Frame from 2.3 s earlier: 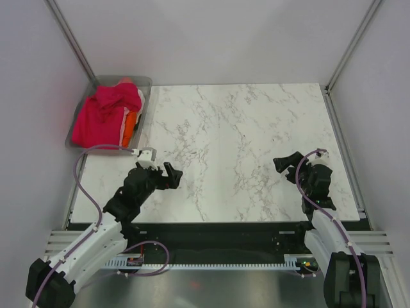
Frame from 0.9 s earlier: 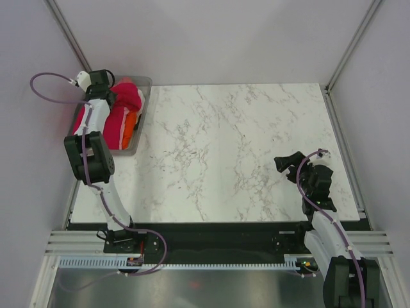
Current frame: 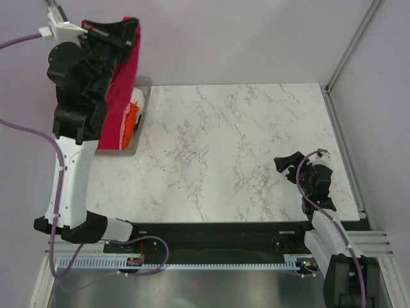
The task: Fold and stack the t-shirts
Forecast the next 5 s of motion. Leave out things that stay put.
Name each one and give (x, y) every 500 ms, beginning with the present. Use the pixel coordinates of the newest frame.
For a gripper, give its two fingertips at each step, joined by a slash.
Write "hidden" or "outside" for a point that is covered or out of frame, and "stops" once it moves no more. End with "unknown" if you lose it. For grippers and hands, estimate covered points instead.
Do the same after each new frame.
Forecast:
crimson t-shirt: (115, 76) (285, 144) (231, 170) (222, 174) (222, 174) (223, 173) (231, 170) (232, 170) (232, 170) (232, 170) (244, 132)
robot's left gripper: (134, 19)/(134, 19) (221, 54)/(221, 54) (169, 164)/(169, 164) (167, 160)/(167, 160) (166, 162)/(166, 162) (166, 162)/(166, 162) (163, 189)/(180, 183) (163, 153)/(180, 146) (176, 152)/(189, 146) (189, 147)/(189, 147) (178, 99)/(178, 99)
robot's right gripper: (275, 159)/(288, 167) (277, 159)/(290, 168) (284, 161)/(298, 171) (270, 164)/(282, 170) (274, 152)/(285, 157) (278, 152)/(279, 152) (293, 133)/(293, 133) (300, 141)/(300, 141) (297, 140)/(297, 140) (296, 140)/(296, 140) (308, 87)/(308, 87)

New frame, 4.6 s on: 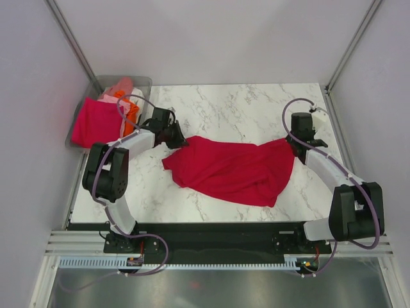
crimson t-shirt: (233, 169) (241, 130) (226, 139) (234, 154) (237, 127) (227, 128) (228, 135) (231, 138) stops
robot's left gripper: (188, 144)/(188, 144) (170, 92)/(170, 92) (156, 123)/(156, 123) (139, 119)/(139, 119) (172, 91)/(172, 91) (171, 120)/(174, 118) (157, 160)/(173, 153) (172, 134)/(185, 128) (177, 135)/(191, 132) (175, 140)/(184, 138) (179, 142)/(180, 142)
robot's right gripper: (295, 136)/(295, 136) (312, 85)/(312, 85) (318, 103)/(318, 103) (353, 90)/(353, 90) (314, 66)/(314, 66) (307, 91)/(307, 91) (303, 154)/(303, 154) (300, 162)/(300, 162) stops

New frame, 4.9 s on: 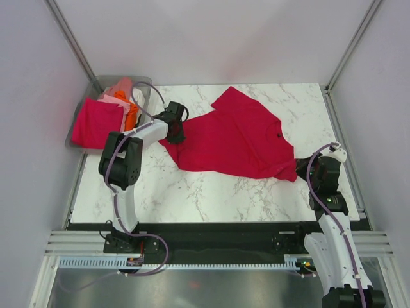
crimson t-shirt: (232, 139) (231, 142) (230, 144) (225, 147) (225, 147) (225, 147) (225, 147) (225, 147) (221, 148) (219, 150) (218, 150)
robot's left gripper: (178, 143)/(180, 142) (173, 140)/(173, 140) (162, 160)/(162, 160) (146, 181)/(155, 174) (150, 168)/(165, 161) (166, 160)/(182, 156) (171, 151)/(187, 149) (185, 153)/(198, 152) (173, 157)/(185, 154) (157, 167)/(169, 162) (152, 175)/(164, 169)
robot's right gripper: (298, 160)/(298, 160) (298, 162)/(298, 162) (298, 166)/(298, 166) (298, 169)/(298, 169) (298, 169)/(298, 169) (297, 169)/(297, 169) (297, 169)/(297, 169) (296, 168)/(296, 168) (297, 168)/(297, 168) (303, 171)/(303, 171) (304, 173)/(304, 173)

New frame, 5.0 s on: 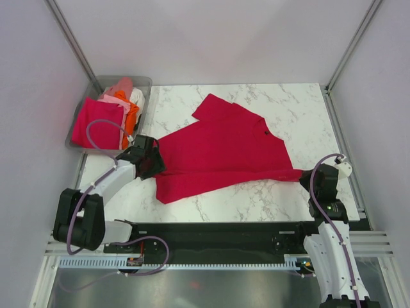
crimson t-shirt: (218, 150) (218, 150) (218, 150) (221, 150) (228, 150) (231, 151) (230, 150) (234, 146) stops
robot's left gripper: (152, 174)/(164, 169) (148, 173)/(159, 166) (154, 175)/(156, 174) (164, 158)/(164, 158) (172, 138)/(172, 138) (157, 157)/(157, 157) (168, 125)/(168, 125) (153, 142)/(168, 130) (157, 174)/(172, 164) (168, 183)/(181, 177) (175, 177)/(183, 173)
robot's right gripper: (304, 173)/(304, 173) (303, 173)/(303, 173) (302, 172)/(302, 172) (304, 173)/(304, 173) (326, 169)/(326, 169) (326, 175)/(326, 175) (323, 177)/(323, 177) (321, 176)/(321, 176) (315, 171)/(315, 171) stops

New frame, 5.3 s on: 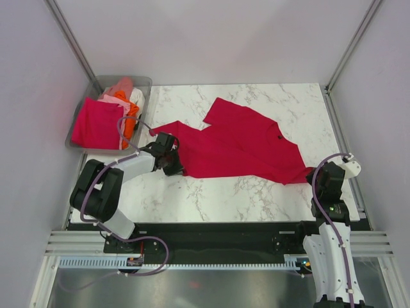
crimson t-shirt: (234, 145) (235, 136) (230, 125) (242, 156) (238, 120) (237, 76) (232, 122) (236, 135) (237, 136) (238, 131) (238, 129)
robot's left gripper: (183, 172)/(183, 172) (175, 143)/(175, 143) (152, 102)/(152, 102) (120, 95)/(120, 95) (153, 77)/(153, 77) (156, 63)/(156, 63) (168, 149)/(168, 149) (165, 170)/(165, 170) (165, 167)/(165, 167) (165, 153)/(165, 153) (163, 147)/(163, 147)
robot's right gripper: (313, 169)/(313, 169) (306, 146)/(306, 146) (349, 86)/(349, 86) (402, 97)/(402, 97) (324, 58)/(324, 58) (321, 44)/(321, 44) (295, 143)/(295, 143) (305, 159)/(305, 159) (303, 153)/(303, 153) (304, 132)/(304, 132) (294, 121)/(294, 121)

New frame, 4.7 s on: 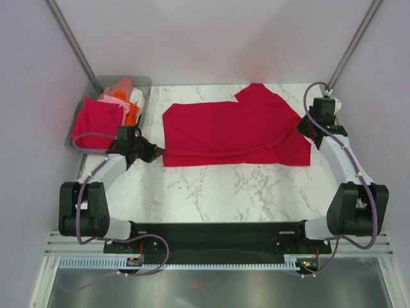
robot's left gripper: (164, 150)/(164, 150) (164, 147)/(164, 147) (165, 144)/(165, 144) (164, 143)/(164, 143) (162, 139)/(162, 139) (158, 142)/(165, 129) (158, 164)/(166, 152) (164, 165)/(171, 157) (165, 167)/(171, 161) (170, 167)/(174, 162) (172, 159)/(174, 155)
robot's right gripper: (300, 127)/(300, 127) (294, 118)/(294, 118) (290, 112)/(290, 112) (287, 110)/(287, 110) (286, 106)/(286, 106) (280, 108)/(293, 116) (299, 146)/(306, 155) (296, 146)/(299, 152) (300, 156)/(300, 156) (305, 158)/(305, 158) (306, 159)/(306, 159)

